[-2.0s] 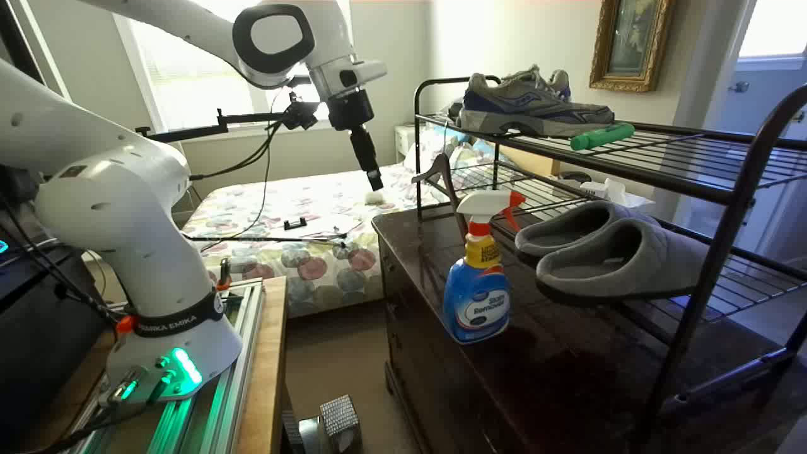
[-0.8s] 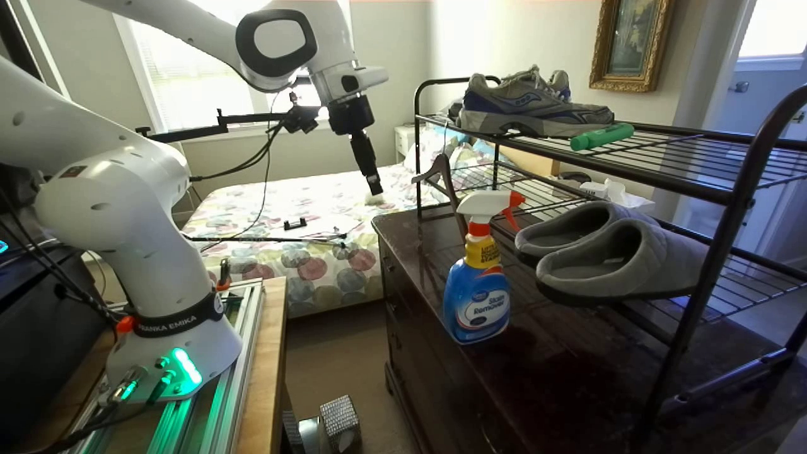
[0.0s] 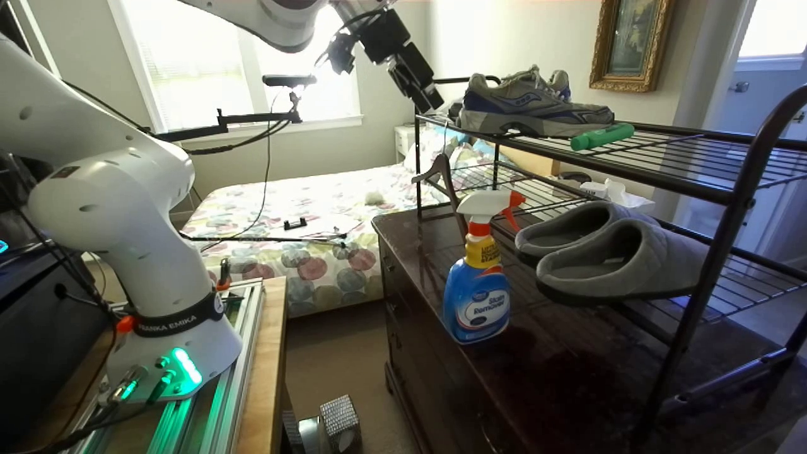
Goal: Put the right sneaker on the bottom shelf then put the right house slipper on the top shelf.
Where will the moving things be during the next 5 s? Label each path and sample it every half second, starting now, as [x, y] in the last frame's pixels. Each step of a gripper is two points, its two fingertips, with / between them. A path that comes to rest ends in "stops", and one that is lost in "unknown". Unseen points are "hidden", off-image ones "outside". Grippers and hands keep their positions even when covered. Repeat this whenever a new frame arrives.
gray and blue sneaker: [530, 110] [530, 110] [532, 110] [536, 108] [543, 105] [548, 93] [527, 51] [487, 70] [442, 113] [398, 156] [433, 168]
gripper: [439, 108]/[427, 112] [468, 89]/[459, 92] [488, 82]/[487, 89] [490, 109]/[488, 112] [502, 106]/[499, 110] [508, 99]/[502, 104] [493, 36]/[485, 52] [416, 58]/[405, 72] [348, 94]/[341, 105] [360, 141]/[354, 145] [400, 166]/[396, 165]

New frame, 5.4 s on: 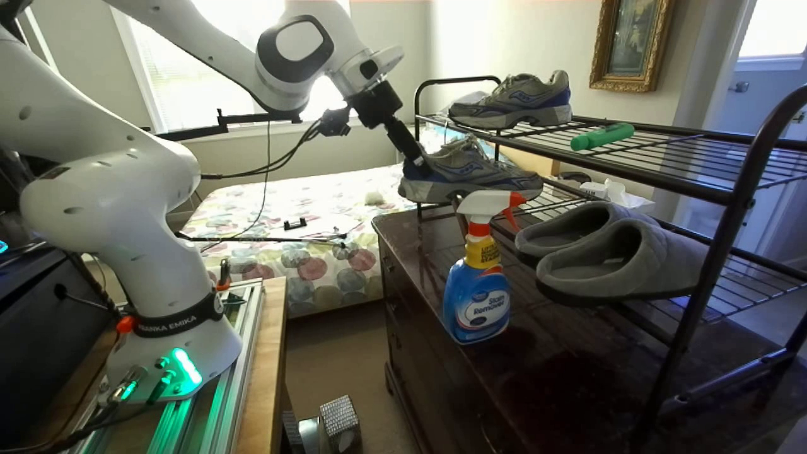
gray and blue sneaker: [467, 177] [479, 178] [489, 178] [497, 182] [506, 185] [521, 183] [534, 182] [538, 185] [537, 194] [537, 194] [530, 197]
gripper: [428, 175]/[424, 172] [445, 181]/[437, 175] [460, 180]/[449, 177] [462, 186]/[451, 183] [471, 190]/[462, 187] [482, 187]/[474, 183] [493, 185]/[484, 181] [499, 189]/[489, 184] [506, 182]/[493, 176] [497, 178]/[480, 172] [478, 173]/[463, 169]

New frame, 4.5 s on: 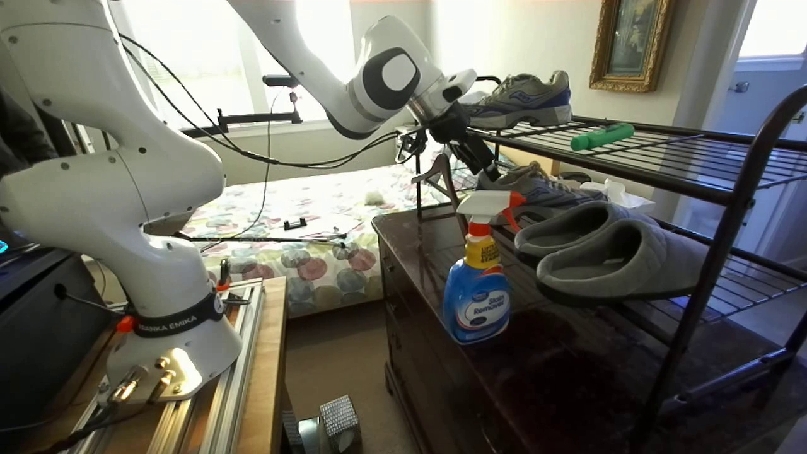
gripper: [496, 179]/[478, 173] [476, 170]/[461, 167] [442, 129]/[433, 137] [435, 129]/[423, 137] [442, 129]/[426, 136] [483, 173]/[447, 169] [508, 206]/[469, 185] [515, 219]/[475, 197] [541, 241]/[492, 218] [595, 270]/[547, 238] [613, 272]/[563, 238]

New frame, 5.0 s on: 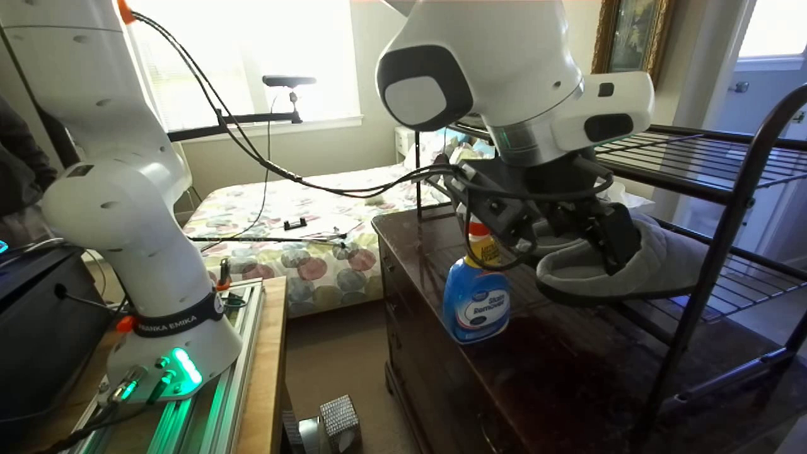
gray house slipper: [624, 266] [624, 266] [624, 266] [624, 266] [626, 269] [612, 267] [562, 242] [501, 220] [506, 126] [579, 57] [616, 55]
gripper: [613, 272]/[563, 238] [642, 273]/[582, 233] [664, 311]/[605, 266] [663, 294]/[631, 270] [650, 287]/[646, 284] [650, 297]/[646, 294] [586, 257]/[582, 254] [517, 242]/[514, 239] [537, 124]/[533, 123] [609, 46]/[605, 45] [642, 67]/[640, 66]

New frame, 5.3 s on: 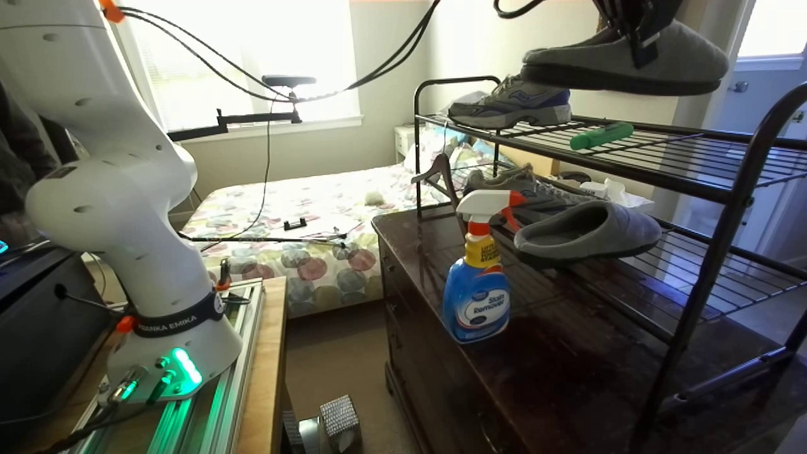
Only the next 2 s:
gray house slipper: [630, 62] [629, 72] [592, 78] [572, 100] [574, 112]
gripper: [648, 65]/[646, 63] [645, 78]/[643, 76] [608, 75]/[605, 74] [582, 107]/[580, 106] [594, 118]/[592, 116]

